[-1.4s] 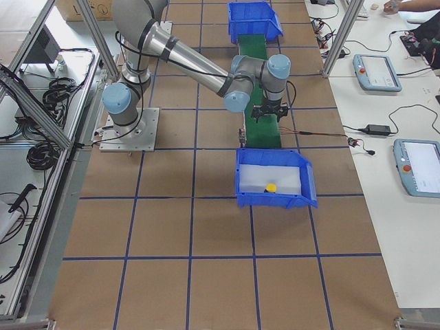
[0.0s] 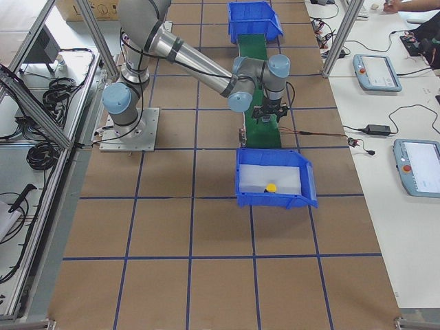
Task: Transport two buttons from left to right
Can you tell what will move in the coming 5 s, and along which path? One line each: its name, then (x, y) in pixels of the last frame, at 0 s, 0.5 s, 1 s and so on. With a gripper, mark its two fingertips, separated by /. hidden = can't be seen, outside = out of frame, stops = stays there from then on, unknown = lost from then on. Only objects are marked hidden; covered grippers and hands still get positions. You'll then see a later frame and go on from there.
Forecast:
red push button: (266, 117) (266, 119) (267, 121) (269, 122) (271, 123) (273, 140) (276, 160) (276, 172) (272, 171) (269, 171) (268, 171)
robot gripper: (257, 123)/(278, 122) (257, 123)/(278, 122) (258, 123)/(278, 122) (262, 124)/(277, 124) (266, 126)/(276, 125) (268, 142)/(279, 142) (270, 162)/(282, 162) (270, 172)/(284, 172) (267, 165)/(286, 166) (264, 159)/(288, 161) (256, 106)/(280, 115)

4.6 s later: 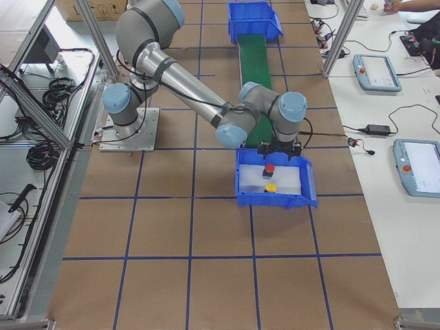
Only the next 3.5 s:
robot gripper: (264, 158)/(289, 160) (255, 99)/(279, 109) (251, 75)/(267, 86) (247, 56)/(255, 67) (244, 46)/(248, 57) (244, 49)/(247, 60) (242, 52)/(247, 64) (241, 54)/(246, 66)

